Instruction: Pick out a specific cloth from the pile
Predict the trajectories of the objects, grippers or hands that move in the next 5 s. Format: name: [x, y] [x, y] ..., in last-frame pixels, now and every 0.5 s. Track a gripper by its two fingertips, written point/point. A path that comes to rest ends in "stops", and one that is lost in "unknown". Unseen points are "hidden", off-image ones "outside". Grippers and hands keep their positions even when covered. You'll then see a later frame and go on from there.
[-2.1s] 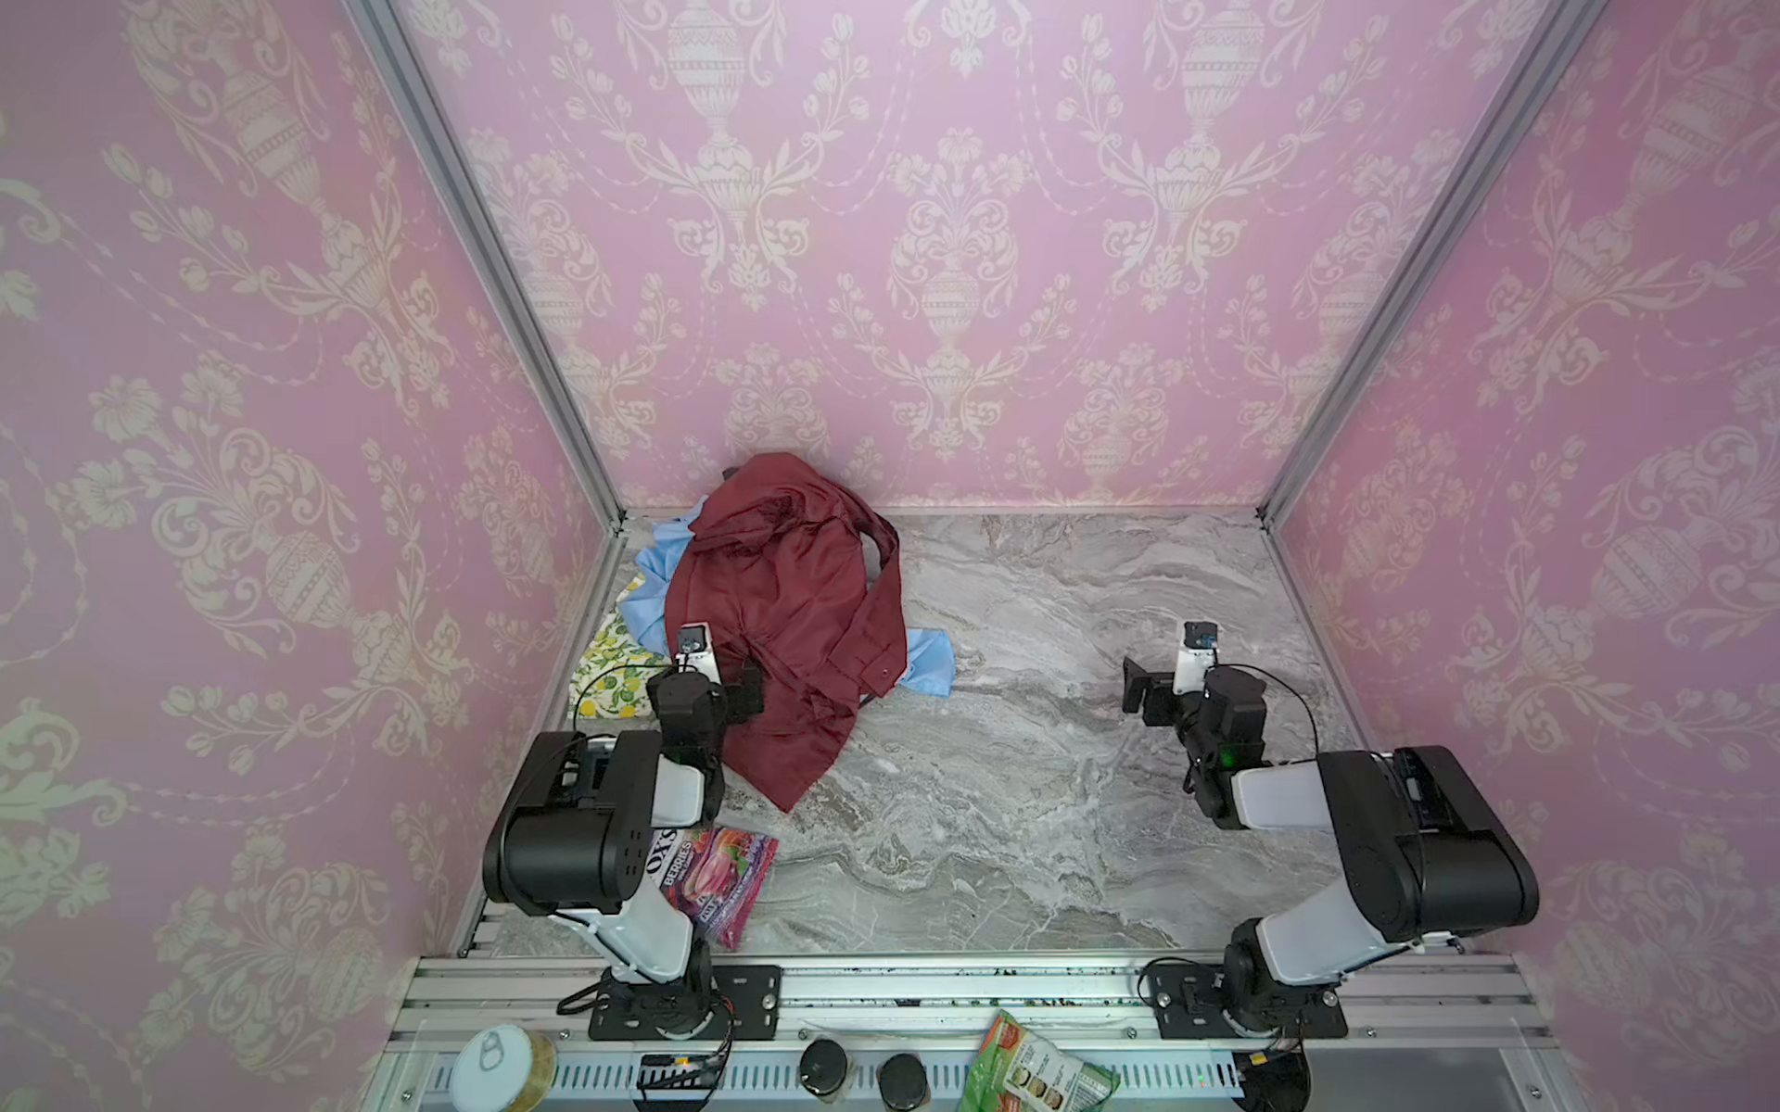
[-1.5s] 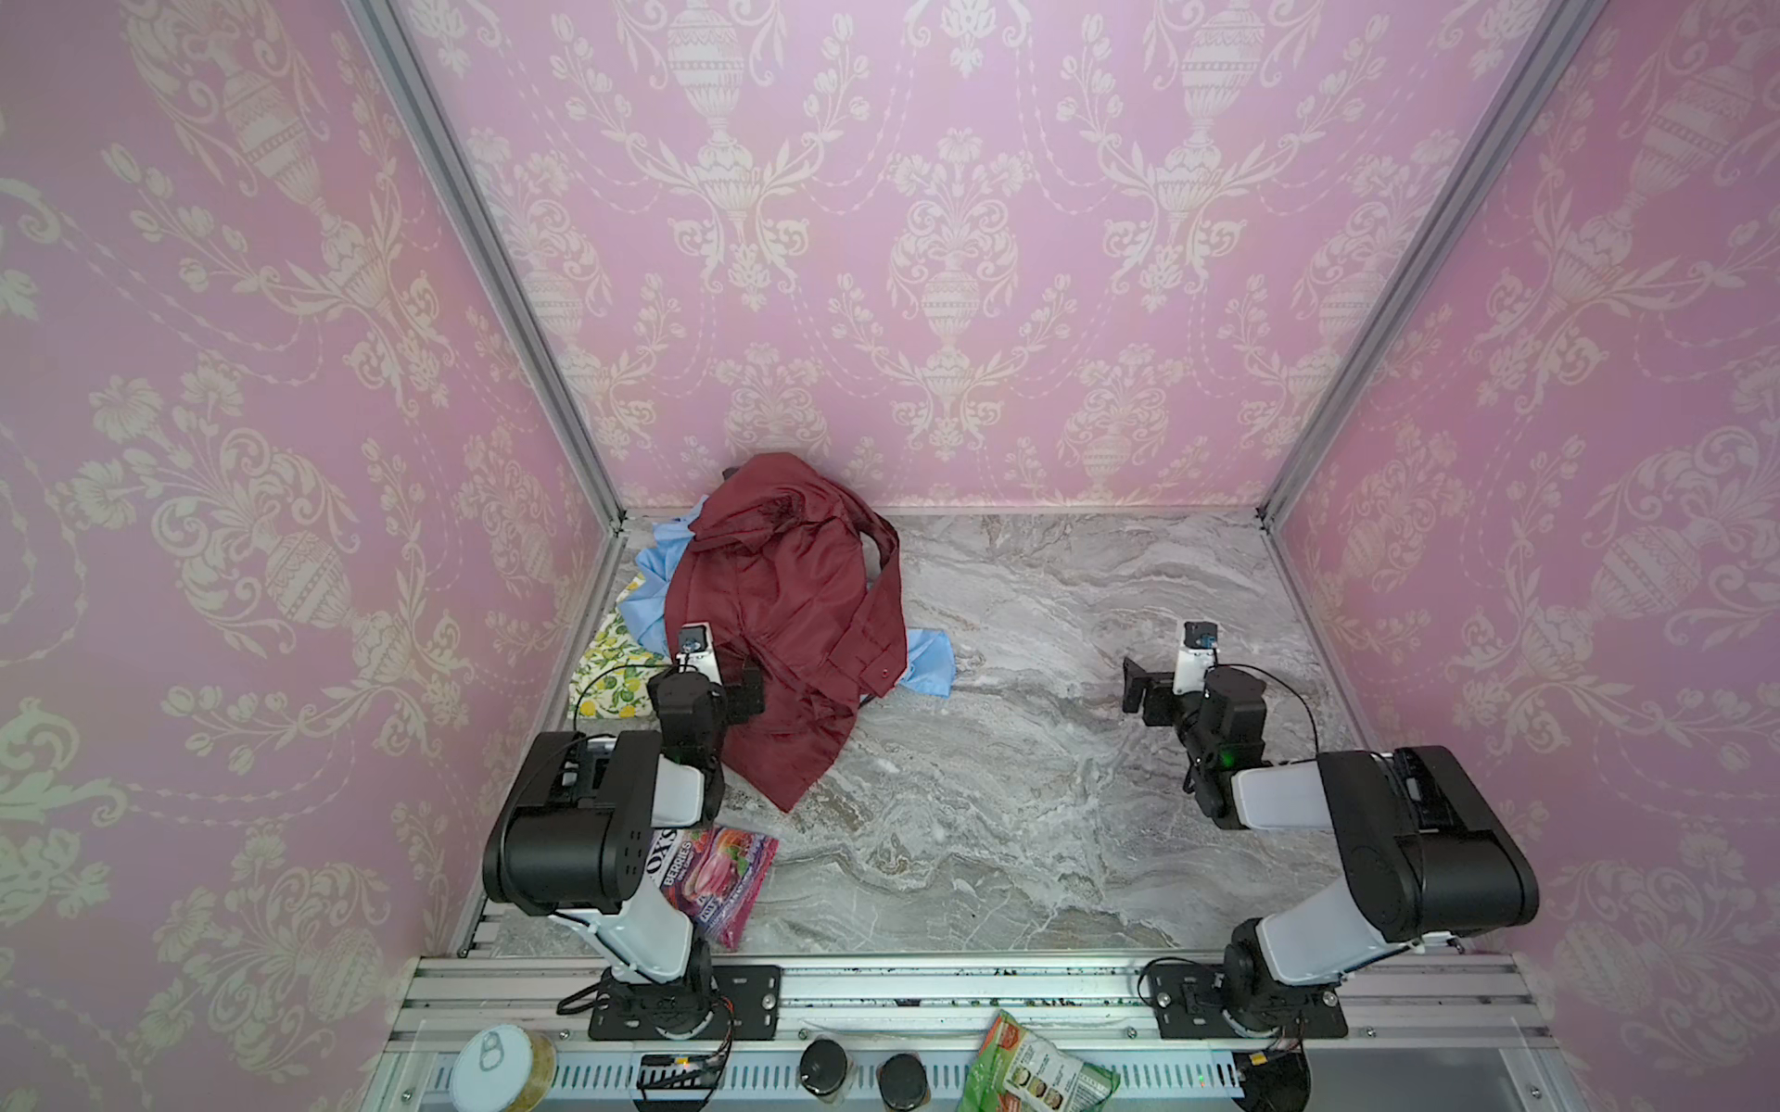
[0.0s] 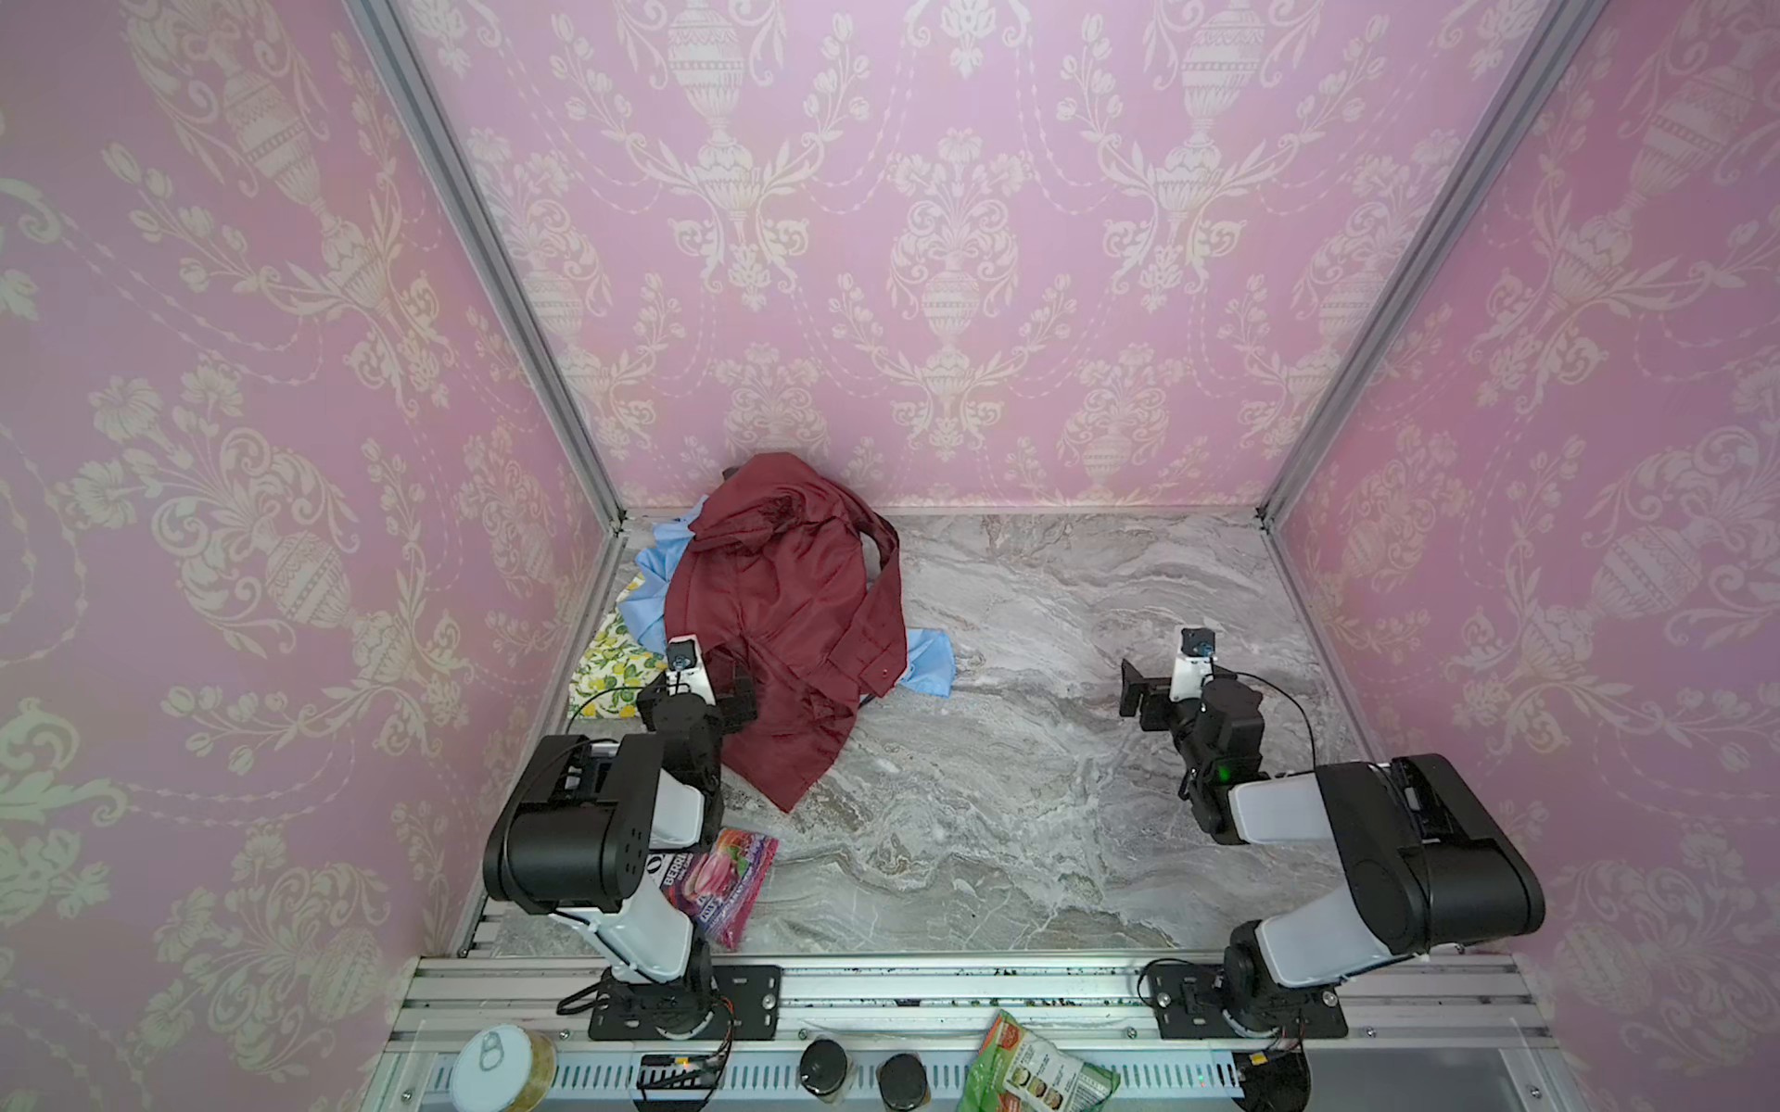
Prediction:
robot's left gripper: [666, 676]/[735, 665] [650, 649]/[723, 635] [648, 648]/[721, 632] [711, 626]/[778, 618] [744, 627]/[809, 623] [788, 626]/[854, 635] [806, 617]/[869, 624] [802, 626]/[867, 634] [809, 641]/[873, 646] [807, 644]/[871, 650] [786, 635]/[852, 637]
robot's right gripper: [1124, 663]/[1191, 661] [1130, 653]/[1201, 650] [1137, 650]/[1208, 649] [1126, 654]/[1195, 650] [1125, 653]/[1194, 650] [1117, 647]/[1184, 642] [1011, 621]/[1062, 624] [938, 633]/[973, 637] [915, 645]/[938, 649] [908, 633]/[909, 633] [873, 558]/[875, 557]

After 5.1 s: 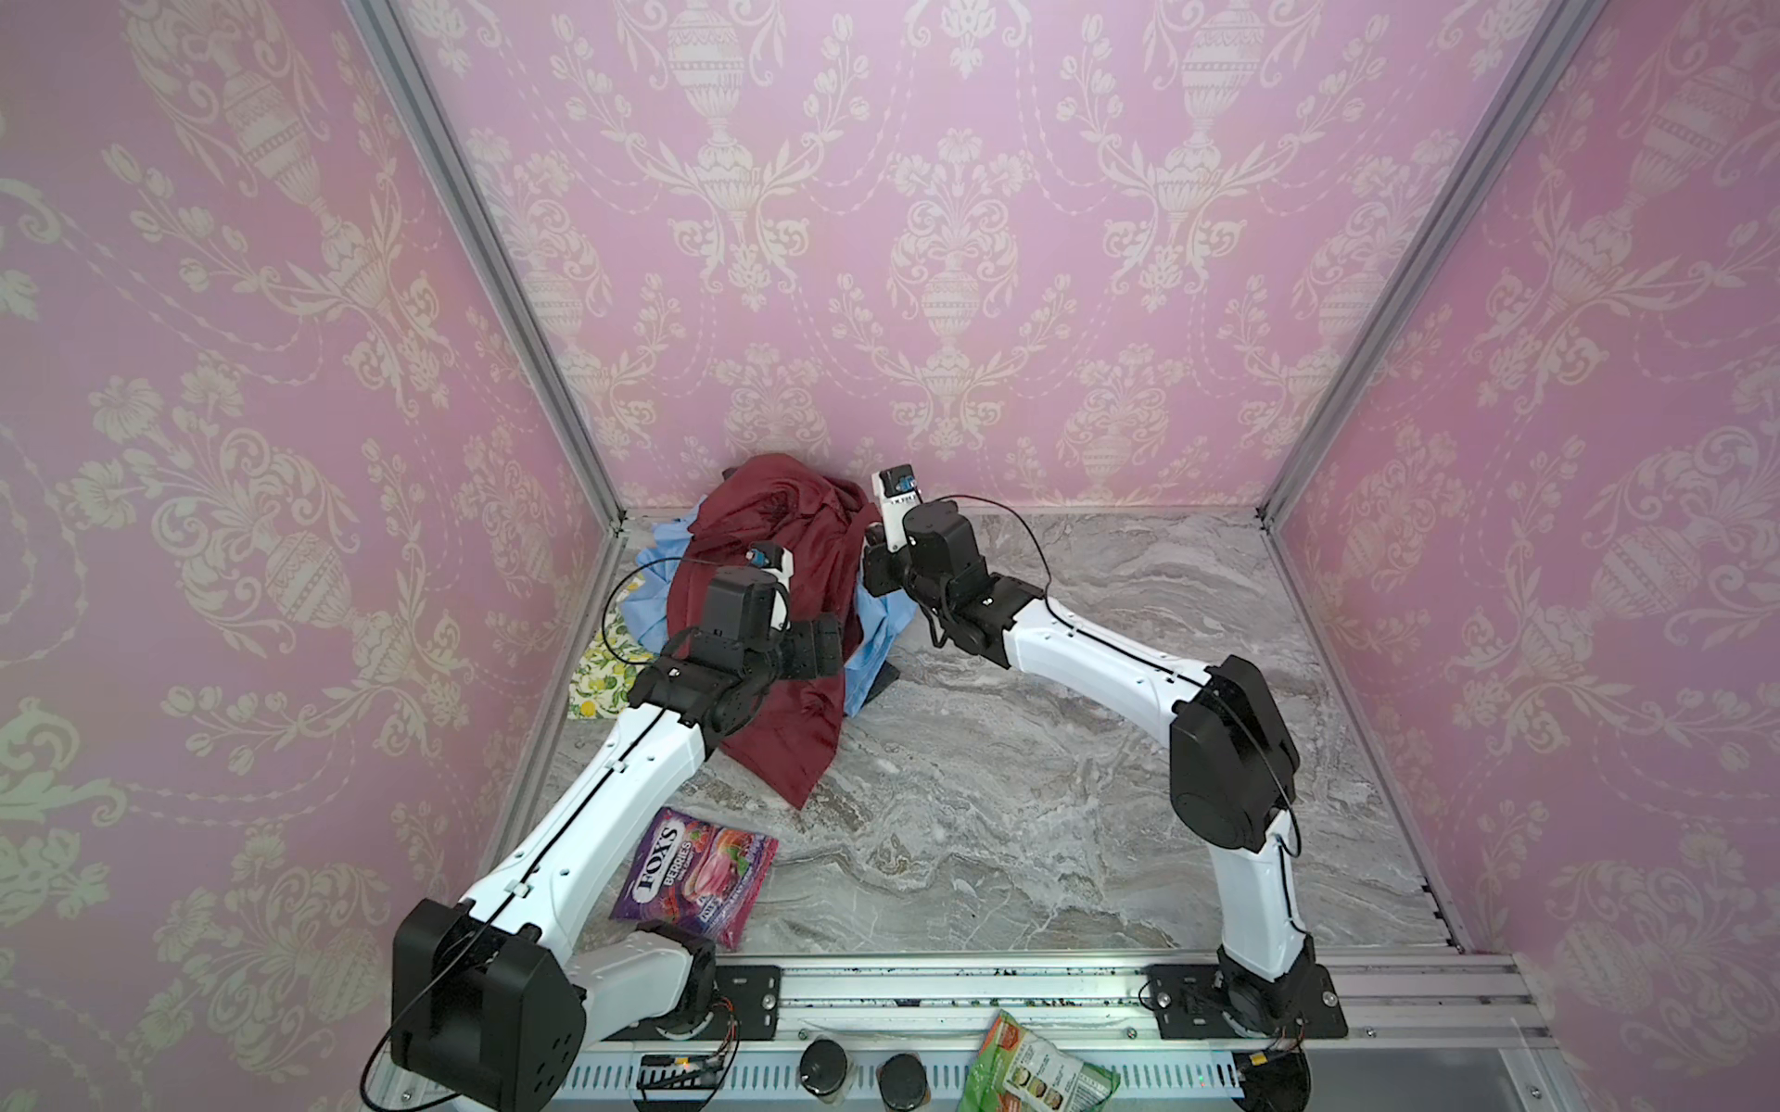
light blue cloth: [787, 584] [826, 520] [826, 514] [832, 506] [793, 483] [765, 468] [780, 488] [795, 507] [815, 503] [862, 420] [925, 404]
maroon cloth: [768, 612] [776, 598] [770, 620] [770, 631] [747, 623] [729, 619] [730, 628] [731, 638] [734, 646] [744, 651] [753, 651]
yellow lemon-print cloth: [645, 651] [645, 651] [645, 651] [645, 651] [658, 647] [669, 645] [674, 644] [680, 643] [691, 639] [715, 629] [704, 631]
robot's left gripper: [775, 631]/[840, 630] [733, 570]/[801, 561] [755, 496]/[829, 509] [835, 463]/[837, 464] [783, 383]/[785, 383] [719, 335]/[722, 334] [738, 386]/[740, 385] [707, 411]/[738, 389] [706, 457]/[751, 433] [740, 514]/[786, 499] [805, 496]/[863, 510]
robot's right gripper: [867, 530]/[869, 530] [825, 398]/[828, 397] [804, 375]/[806, 373] [855, 389]/[857, 388] [876, 469]/[918, 453] [831, 498]/[878, 463] [743, 532]/[771, 504] [789, 474]/[791, 473] [811, 416]/[813, 415] [891, 296]/[894, 295] [971, 275]/[973, 274]

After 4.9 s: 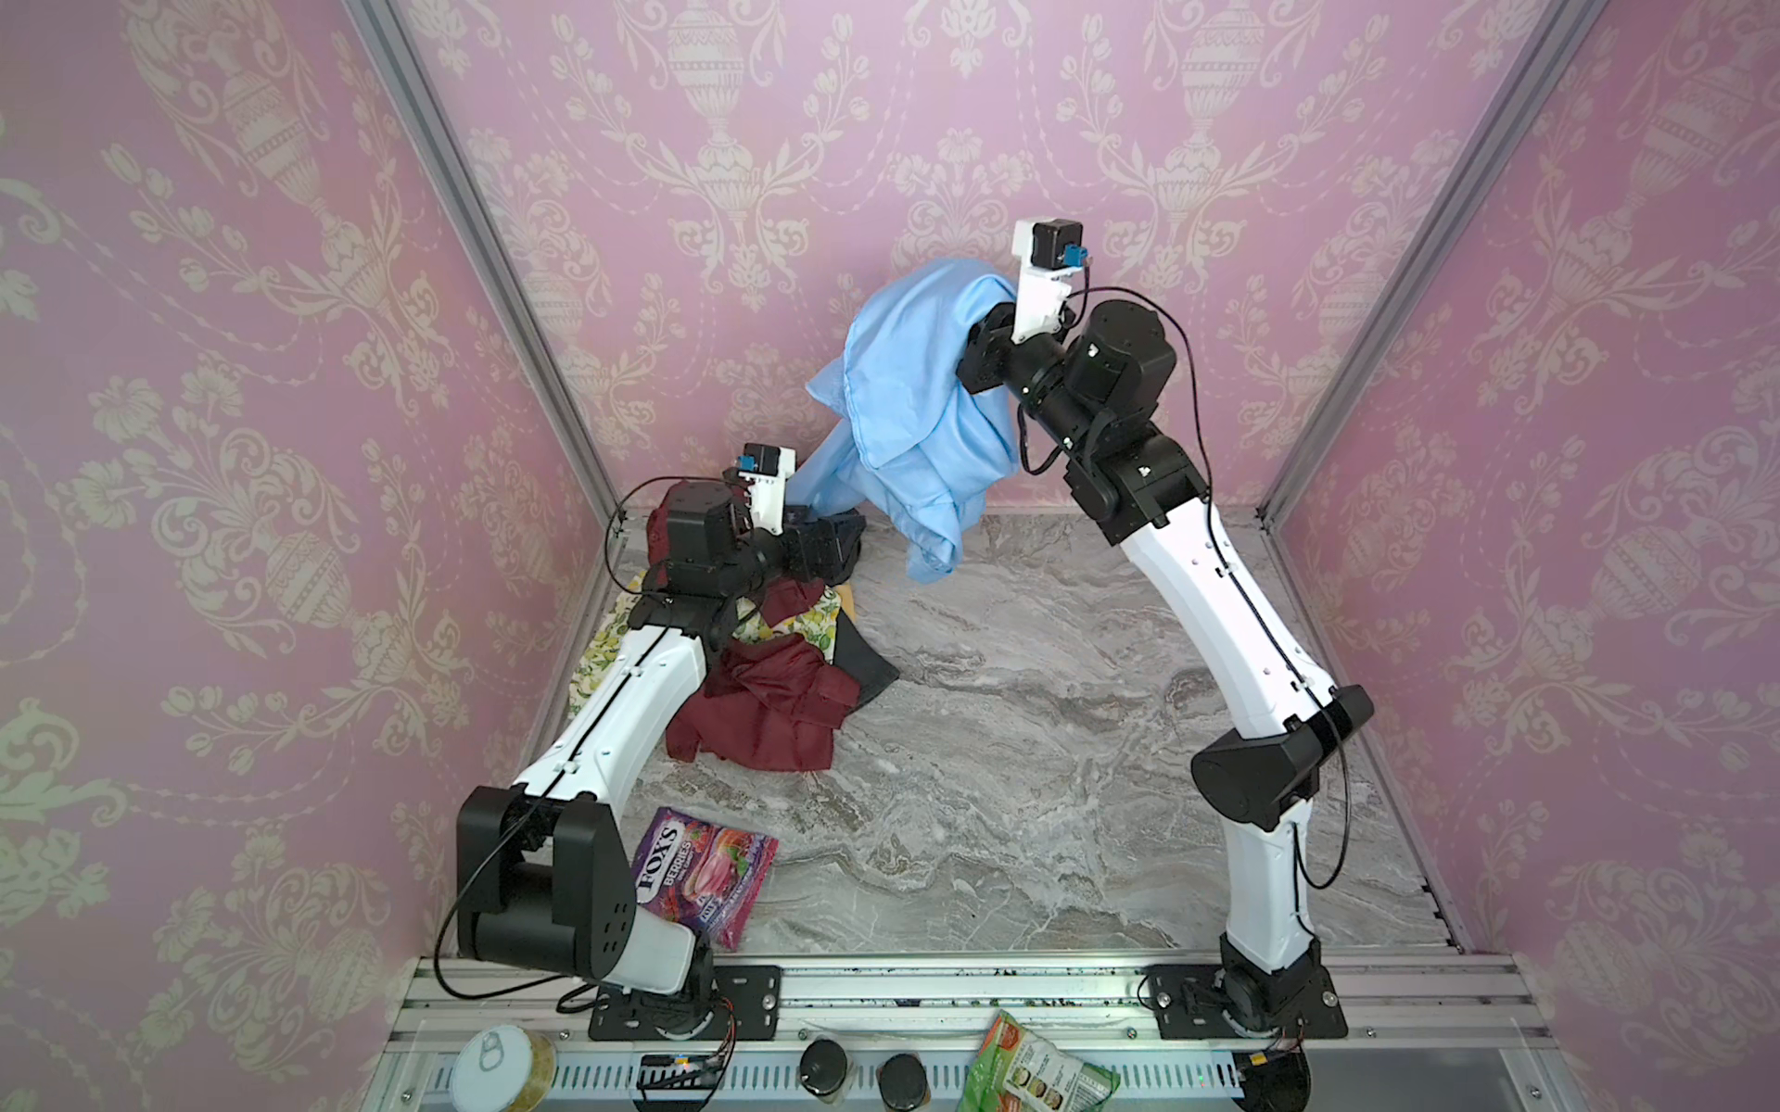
light blue cloth: [915, 411] [942, 417] [938, 445] [933, 452] [1001, 478] [1177, 529] [1143, 649] [1138, 669] stops
yellow lemon-print cloth: [706, 631] [697, 630] [687, 627] [672, 623] stops
dark grey cloth: [823, 623] [823, 623] [820, 616] [809, 581] [793, 523] stops
robot's left gripper: [805, 511]/[862, 522] [854, 439]/[870, 446] [861, 406]/[863, 407] [865, 293]/[867, 293] [1016, 365]/[1018, 366] [1153, 453]/[1155, 454] [1084, 589]/[1098, 591] [1058, 582]/[1103, 597] [1033, 599]/[1081, 624] [972, 623]/[1026, 643] [935, 672]/[990, 686]
robot's right gripper: [957, 284]/[959, 283] [1009, 261]/[1011, 260] [1002, 336]/[1004, 336] [1004, 365]/[1007, 364] [1076, 406]/[1078, 406] [1252, 410]/[1254, 410] [1169, 575]/[1171, 576] [1137, 625]/[1139, 626] [1119, 638]/[1141, 650] [1125, 619]/[1169, 644] [1117, 615]/[1173, 635]

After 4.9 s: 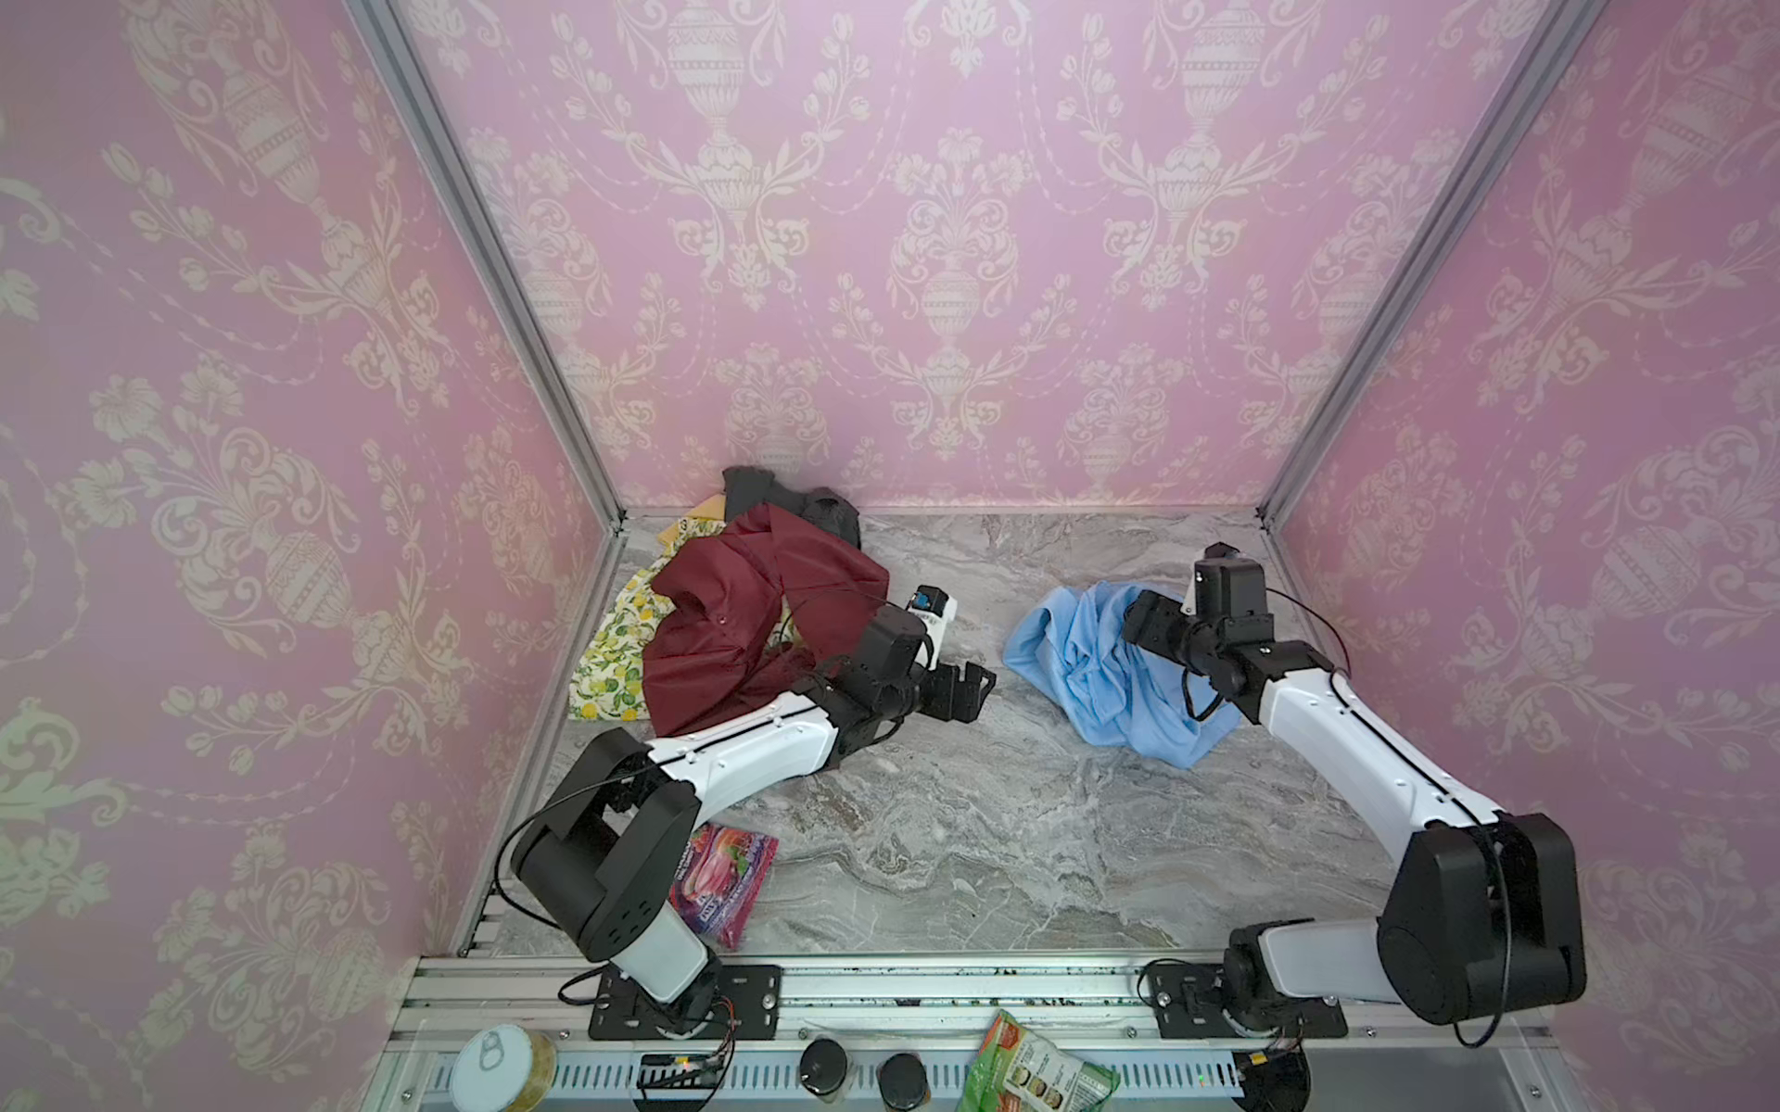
light blue cloth: [1132, 673] [1125, 670] [1126, 636] [1173, 617] [1170, 602] [1184, 612] [1195, 611] stops
robot's left gripper: [938, 666]/[993, 681] [926, 673]/[981, 687] [911, 671]/[966, 682] [899, 668]/[954, 677] [880, 665]/[935, 670] [876, 662]/[932, 668] [871, 662]/[932, 668] [843, 644]/[910, 651] [743, 620]/[819, 621] [668, 634]/[743, 623] [670, 677]/[738, 667]
robot's right gripper: [1125, 612]/[1179, 634] [1078, 669]/[1143, 679] [1078, 619]/[1135, 643] [1138, 585]/[1168, 632] [1140, 568]/[1152, 619] [1159, 576]/[1167, 629] [1176, 564]/[1186, 620] [1185, 527]/[1201, 588] [1167, 530]/[1214, 583] [1156, 597]/[1228, 614] [1139, 676]/[1207, 680]

